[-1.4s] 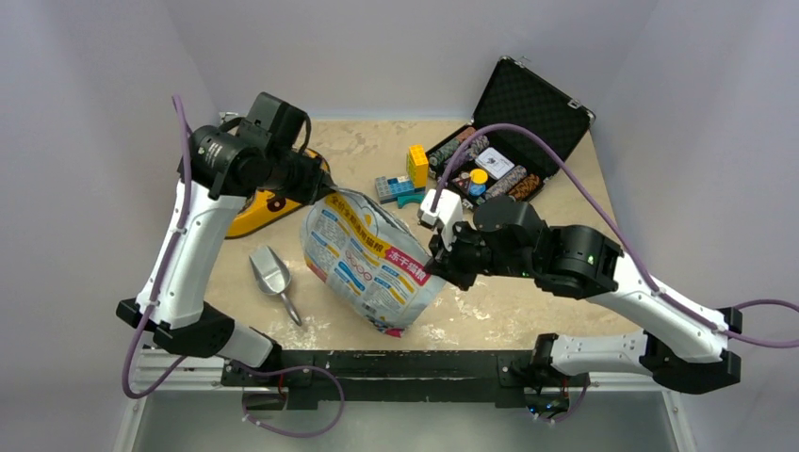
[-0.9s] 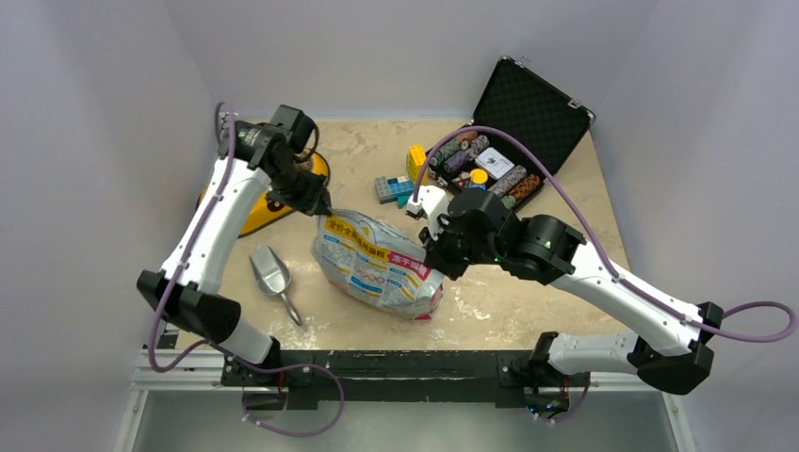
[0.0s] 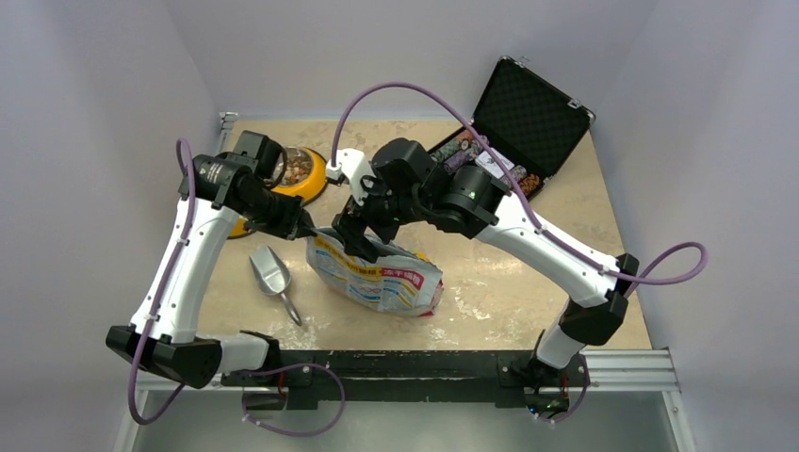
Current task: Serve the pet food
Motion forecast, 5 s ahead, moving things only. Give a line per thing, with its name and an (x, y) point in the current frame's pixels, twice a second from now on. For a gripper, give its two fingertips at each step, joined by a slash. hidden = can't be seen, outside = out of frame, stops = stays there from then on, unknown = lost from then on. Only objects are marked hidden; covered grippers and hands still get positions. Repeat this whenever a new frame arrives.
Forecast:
robot's left gripper: (315, 233)/(315, 233) (316, 236)/(316, 236) (315, 237)/(315, 237) (315, 238)/(315, 238) (315, 239)/(315, 239) (316, 239)/(316, 239) (318, 239)/(318, 239) (319, 240)/(319, 240) (333, 269)/(342, 246) (350, 251)/(350, 251) (343, 259)/(346, 252)
robot's right gripper: (347, 249)/(364, 214) (331, 258)/(345, 221) (333, 254)/(344, 224) (342, 245)/(343, 245) (367, 258)/(367, 256) (391, 261)/(394, 255) (407, 262)/(407, 262) (420, 265)/(420, 265) (424, 265)/(424, 265) (423, 265)/(423, 265) (403, 263)/(407, 252)

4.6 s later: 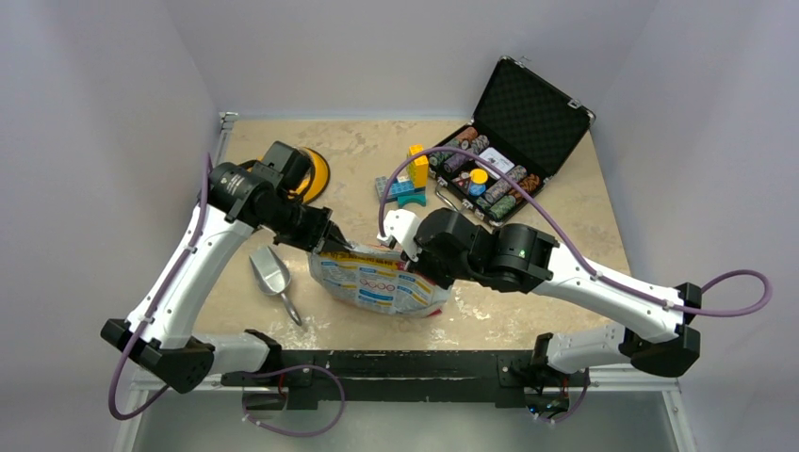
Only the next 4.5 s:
robot's left gripper: (348, 248)/(348, 248) (340, 262)/(344, 250) (332, 252)/(332, 252) (327, 264)/(331, 246) (286, 238)/(294, 192) (226, 220)/(236, 172) (205, 220)/(223, 174) (214, 220)/(236, 176) (256, 200)/(279, 165) (226, 138)/(258, 115)
robot's right gripper: (423, 265)/(423, 265) (384, 257)/(386, 249) (383, 263)/(385, 257) (374, 269)/(377, 257) (338, 252)/(339, 248) (322, 255)/(325, 242) (304, 243)/(304, 243) (327, 244)/(346, 199) (464, 204)/(509, 182) (596, 139)/(654, 147)

